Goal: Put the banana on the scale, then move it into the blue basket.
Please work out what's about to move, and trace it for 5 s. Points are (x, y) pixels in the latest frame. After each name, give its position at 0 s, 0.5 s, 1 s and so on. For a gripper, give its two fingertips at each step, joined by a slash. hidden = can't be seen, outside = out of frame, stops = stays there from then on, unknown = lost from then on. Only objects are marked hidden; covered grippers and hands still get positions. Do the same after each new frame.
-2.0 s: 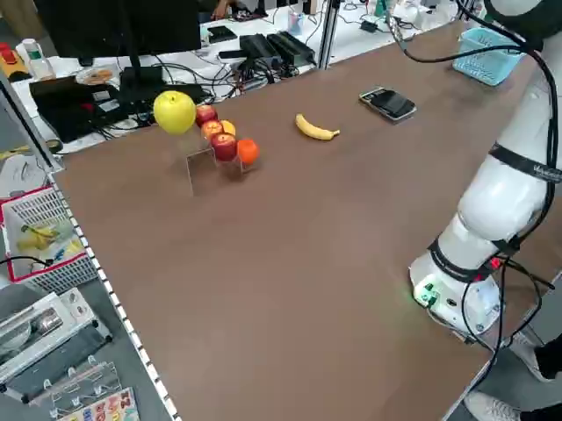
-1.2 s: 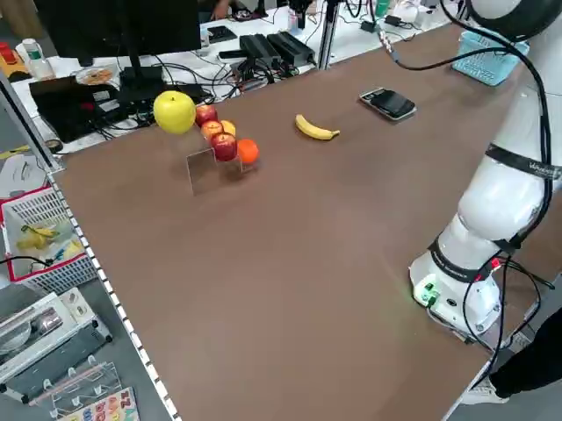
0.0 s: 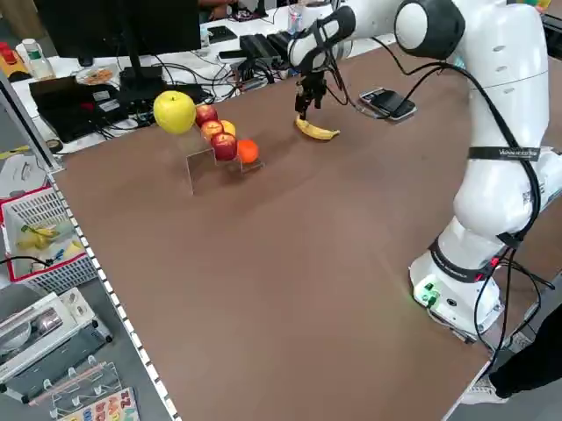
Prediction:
yellow banana: (315, 130) (315, 130) (316, 127) (318, 112) (340, 95) (382, 81) (387, 88) (393, 95) (397, 101) stops
black robot gripper: (302, 118)/(318, 108) (302, 127)/(314, 118) (303, 131)/(312, 122) (309, 117)/(315, 107) (334, 101)/(339, 91) (379, 87)/(383, 78) (384, 94)/(388, 84) (389, 100)/(392, 90) (387, 98)/(392, 88) (362, 60)/(369, 49) (355, 43)/(364, 33)

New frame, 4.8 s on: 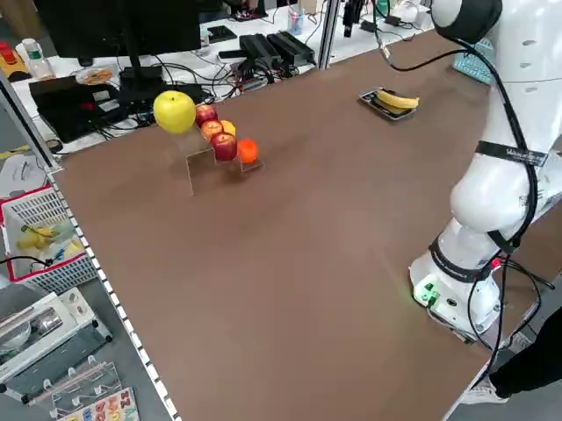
yellow banana: (397, 101) (397, 101) (397, 101) (397, 101) (397, 101) (397, 99) (399, 90) (420, 69) (471, 32) (494, 23) (497, 32)
black robot gripper: (347, 37)/(356, 26) (368, 52)/(376, 43) (388, 67)/(397, 59) (393, 82)/(401, 73) (393, 97)/(401, 87) (393, 107)/(402, 96) (394, 95)/(403, 86) (415, 74)/(424, 65) (466, 37)/(474, 29) (488, 28)/(496, 19) (490, 36)/(498, 28)

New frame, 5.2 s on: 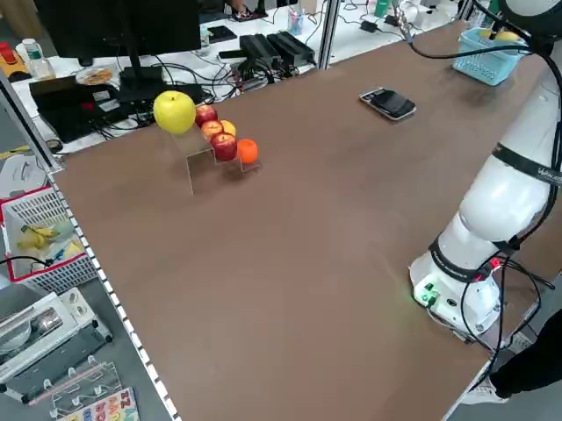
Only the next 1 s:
yellow banana: (499, 36) (494, 51) (489, 66)
black robot gripper: (491, 39)/(499, 32) (488, 33)/(499, 26) (486, 27)/(500, 21)

